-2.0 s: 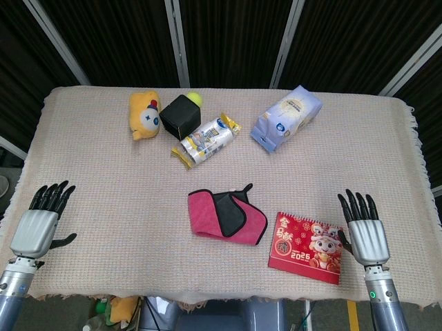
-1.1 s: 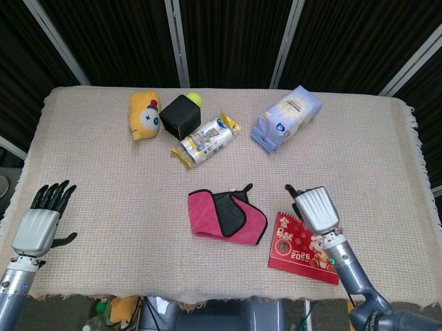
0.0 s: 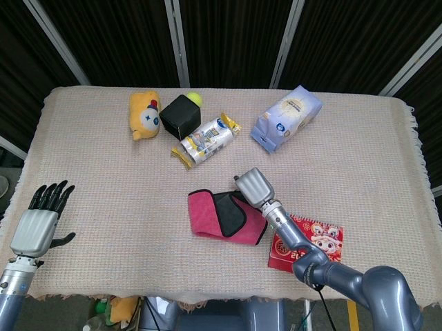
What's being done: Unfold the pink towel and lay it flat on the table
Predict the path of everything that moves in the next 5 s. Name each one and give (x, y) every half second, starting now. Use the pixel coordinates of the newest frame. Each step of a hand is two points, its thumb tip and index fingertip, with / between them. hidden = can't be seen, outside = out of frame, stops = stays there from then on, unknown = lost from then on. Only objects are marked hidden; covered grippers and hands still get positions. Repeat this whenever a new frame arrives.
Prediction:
pink and dark gray towel: (227, 217) (227, 217) (227, 217) (227, 217) (227, 217) (228, 216) (232, 214) (242, 207) (248, 201) (246, 199) (255, 195)
left robot hand: (75, 234)/(74, 185) (75, 234)/(75, 186) (75, 234)/(75, 186) (76, 234)/(75, 186) (76, 235)/(76, 187) (78, 236)/(78, 188) (79, 237)/(80, 188) stops
right robot hand: (243, 190)/(235, 179) (244, 190)/(238, 179) (243, 190)/(239, 181) (242, 191)/(237, 184) (241, 191)/(237, 185) (244, 190)/(240, 184) (249, 187)/(246, 179) (258, 182)/(255, 174) (262, 178)/(260, 169) (258, 172)/(255, 162) (251, 154)/(248, 142)

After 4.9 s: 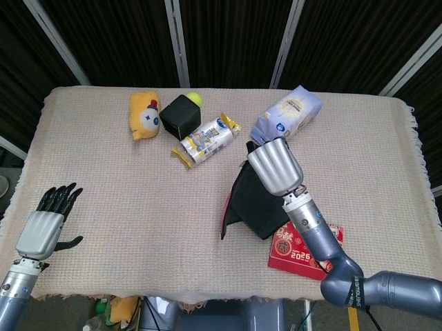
pink and dark gray towel: (257, 196) (247, 191) (236, 194) (234, 192) stops
left robot hand: (82, 237)/(82, 188) (84, 237)/(84, 188) (84, 236)/(83, 187) (87, 230)/(83, 181) (113, 200)/(107, 163) (135, 187)/(143, 159) (158, 184)/(168, 155) (177, 190)/(186, 156) (188, 199)/(199, 166) (193, 201)/(204, 168) (198, 201)/(210, 174)
right robot hand: (253, 155)/(250, 143) (243, 150)/(240, 137) (224, 157)/(220, 144) (224, 148)/(221, 136) (219, 143)/(215, 130) (221, 142)/(218, 129) (223, 142)/(220, 130) (227, 141)/(223, 129) (227, 142)/(224, 130) stops

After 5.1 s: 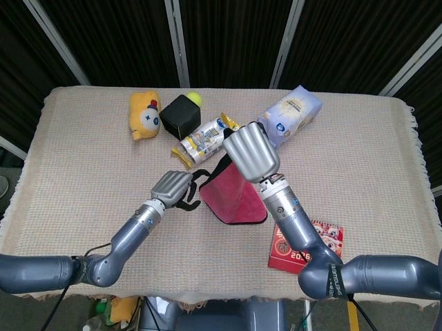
pink and dark gray towel: (235, 189) (236, 189) (237, 189) (236, 189) (235, 189) (235, 189) (235, 189) (235, 189) (228, 184) (220, 178) (220, 170)
left robot hand: (200, 201)/(211, 175) (208, 206)/(218, 179) (210, 209)/(218, 183) (204, 207)/(211, 184) (200, 205)/(205, 186) (201, 204)/(205, 188) (204, 202)/(205, 190) (201, 199)/(202, 188) (189, 183)/(190, 172) (187, 167)/(189, 154) (198, 154)/(200, 141)
right robot hand: (231, 142)/(227, 130) (232, 142)/(229, 130) (233, 143)/(230, 130) (235, 142)/(232, 129) (236, 142)/(233, 129) (236, 144)/(232, 131) (238, 144)/(234, 132) (242, 145)/(238, 132) (252, 143)/(249, 130) (258, 149)/(256, 137) (260, 157)/(257, 145)

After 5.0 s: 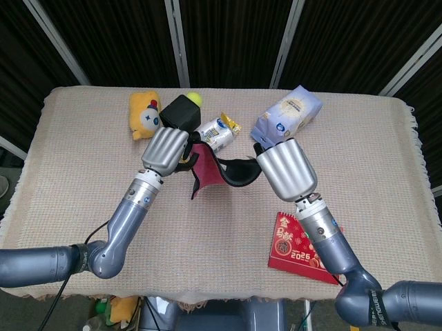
pink and dark gray towel: (220, 170) (223, 172) (220, 169) (232, 165) (244, 161) (252, 151) (252, 165) (253, 176) (250, 183) (247, 191) (244, 199)
left robot hand: (198, 154)/(200, 141) (197, 155)/(201, 143) (190, 148)/(194, 136) (197, 145)/(203, 133) (206, 144)/(211, 132) (214, 135)/(220, 122) (218, 152)/(224, 140) (214, 172)/(221, 160) (207, 185)/(214, 173) (202, 200)/(208, 189) (197, 217)/(204, 206)
right robot hand: (260, 157)/(257, 145) (270, 153)/(268, 141) (273, 153)/(271, 140) (292, 145)/(291, 132) (307, 141)/(306, 129) (311, 128)/(310, 115) (306, 141)/(305, 128) (307, 163)/(305, 152) (301, 184)/(299, 173) (295, 202)/(293, 193) (292, 220)/(290, 211)

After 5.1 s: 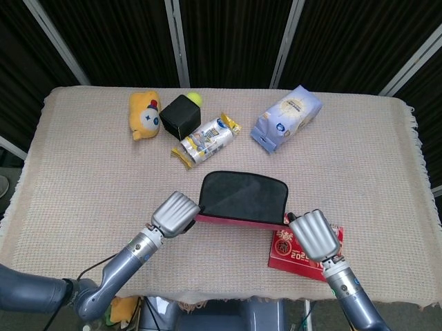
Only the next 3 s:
pink and dark gray towel: (243, 200) (243, 205) (242, 210) (243, 219) (241, 223) stops
left robot hand: (196, 220)/(204, 210) (198, 232)/(206, 222) (197, 240)/(206, 229) (191, 253)/(206, 234) (182, 263)/(206, 235) (176, 257)/(202, 221) (151, 246)/(168, 201)
right robot hand: (291, 223)/(290, 214) (295, 233)/(293, 223) (300, 241)/(298, 231) (307, 251)/(300, 234) (313, 254)/(305, 228) (323, 246)/(314, 213) (336, 233)/(329, 199)

